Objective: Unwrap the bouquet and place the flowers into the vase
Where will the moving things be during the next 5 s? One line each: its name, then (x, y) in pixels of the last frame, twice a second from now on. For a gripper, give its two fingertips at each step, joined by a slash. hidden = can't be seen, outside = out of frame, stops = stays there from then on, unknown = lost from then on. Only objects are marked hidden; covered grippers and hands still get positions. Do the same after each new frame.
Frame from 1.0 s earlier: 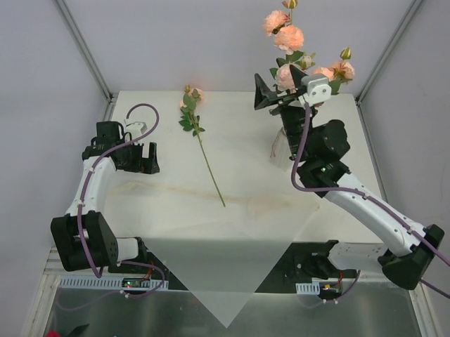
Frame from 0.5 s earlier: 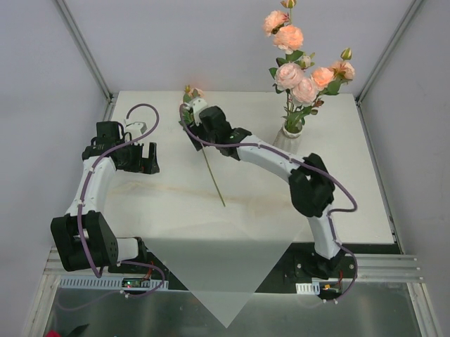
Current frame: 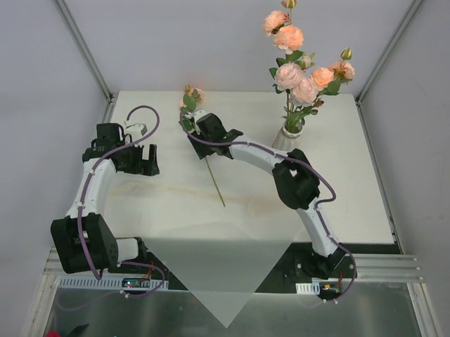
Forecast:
peach rose stem with leaves: (199, 138) (199, 138) (200, 139) (202, 139) (203, 141) (204, 142) (205, 144) (205, 144) (207, 146) (215, 153) (217, 160)
translucent white wrapping sheet: (217, 199) (217, 199) (216, 199) (214, 199) (214, 199) (214, 200) (214, 200) (214, 200) (216, 202) (221, 207) (224, 210)
robot's right gripper: (200, 152)/(212, 144) (202, 158)/(211, 152) (207, 155)/(209, 154) (211, 152)/(211, 152) (212, 116)/(212, 116) (207, 149)/(216, 145) (206, 145)/(212, 142) (204, 146)/(210, 143) (210, 152)/(212, 151) (216, 156)/(216, 156) (220, 162)/(221, 162)

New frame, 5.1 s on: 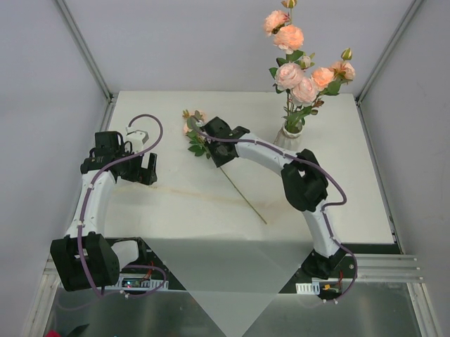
peach rose stem with leaves: (217, 161) (217, 162) (217, 162) (205, 128) (213, 79) (282, 51) (309, 55) (324, 70) (338, 84) (343, 89) (342, 90)
robot's right gripper: (218, 165)/(222, 162) (209, 160)/(216, 156) (215, 159)/(216, 159) (207, 136)/(207, 136) (206, 80)/(206, 80) (286, 43)/(287, 42) (313, 49)/(313, 49) (314, 63)/(324, 62) (328, 76)/(353, 79) (311, 94)/(344, 95) (291, 138)/(320, 135)

